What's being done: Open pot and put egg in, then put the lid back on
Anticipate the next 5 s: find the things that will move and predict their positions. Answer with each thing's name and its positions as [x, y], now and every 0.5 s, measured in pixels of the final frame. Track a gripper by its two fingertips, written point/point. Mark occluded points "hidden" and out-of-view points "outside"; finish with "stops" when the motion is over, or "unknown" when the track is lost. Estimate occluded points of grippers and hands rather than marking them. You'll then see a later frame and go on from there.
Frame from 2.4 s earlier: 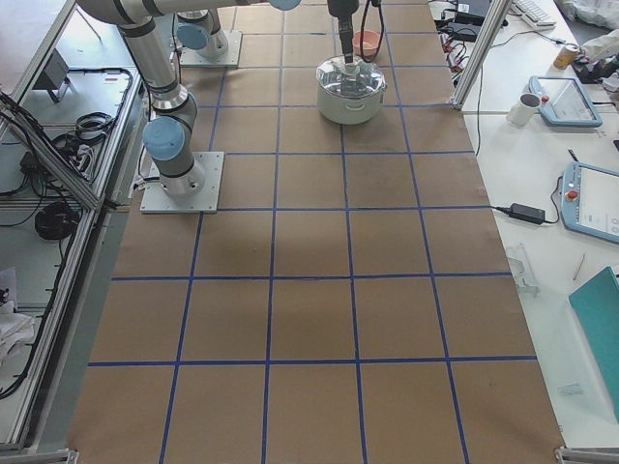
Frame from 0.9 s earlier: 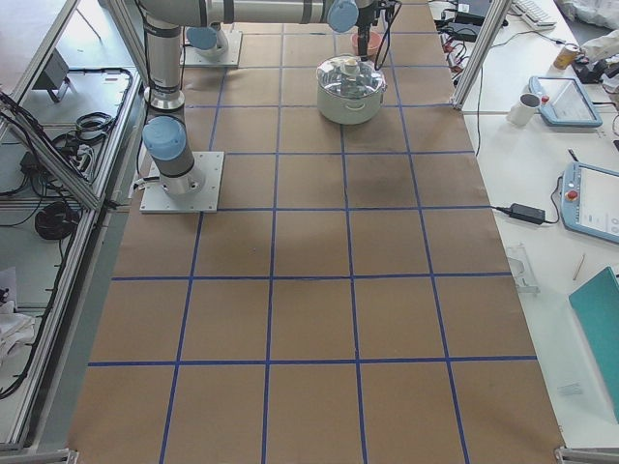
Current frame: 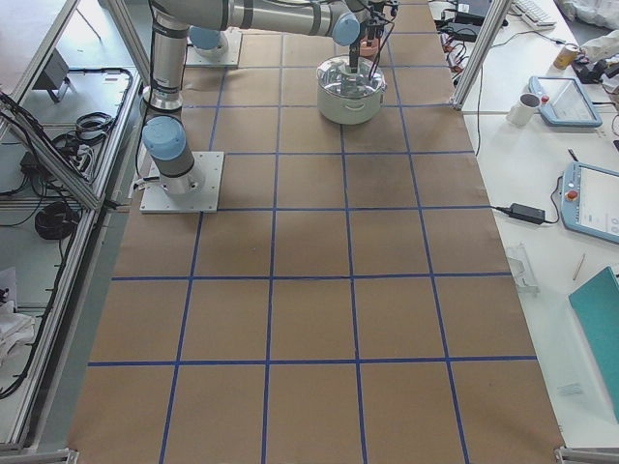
glass pot lid: [351, 76] [351, 76] [358, 89] [365, 102] [371, 115] [369, 129] [367, 144] [365, 157] [362, 154] [359, 151] [360, 139]
brown egg: [367, 45] [367, 45] hidden hidden hidden hidden hidden hidden hidden [348, 96] hidden
robot's left gripper: [368, 34]/[368, 45] [363, 39]/[364, 49] [362, 43]/[362, 50] [364, 42]/[364, 47] [365, 22]/[366, 27] [361, 29]/[362, 35] [351, 63]/[354, 70] [346, 86]/[349, 93] [345, 92]/[347, 99] [345, 80]/[350, 92] [334, 44]/[340, 57]
robot's right gripper: [357, 55]/[355, 73] [354, 62]/[352, 75] [354, 61]/[353, 71] [363, 62]/[363, 72] [375, 103]/[378, 115] [371, 138]/[375, 151] [370, 142]/[373, 156] [369, 141]/[372, 155] [368, 139]/[371, 154] [363, 135]/[366, 149] [363, 128]/[364, 142]

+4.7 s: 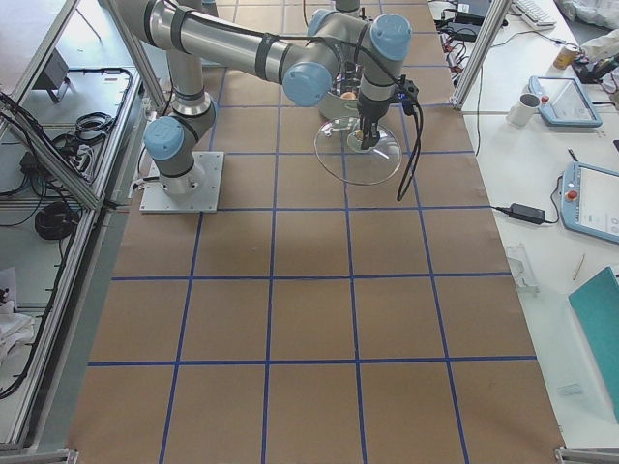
glass pot lid: [358, 150] [361, 130] [362, 107] [360, 81] [358, 63] [355, 66] [352, 69] [351, 72] stops
robot's left gripper: [343, 67]/[349, 80] [327, 20]/[333, 32] outside outside outside stops
robot's right gripper: [363, 134]/[365, 148] [364, 118]/[365, 132] [372, 79]/[372, 91] [370, 54]/[368, 65] [359, 49]/[357, 59] [355, 53]/[354, 63] [355, 57]/[354, 67] stops

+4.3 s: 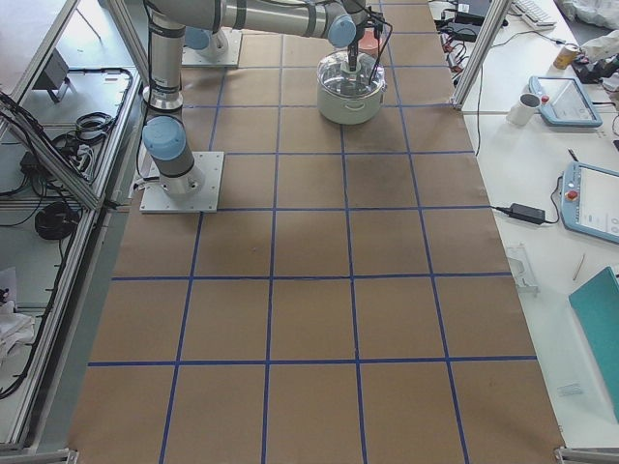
robot's right gripper: [354, 61]/[353, 71] [354, 61]/[353, 71] [355, 55]/[354, 73] [360, 58]/[361, 77] [337, 49]/[339, 69] [332, 47]/[334, 67] stops

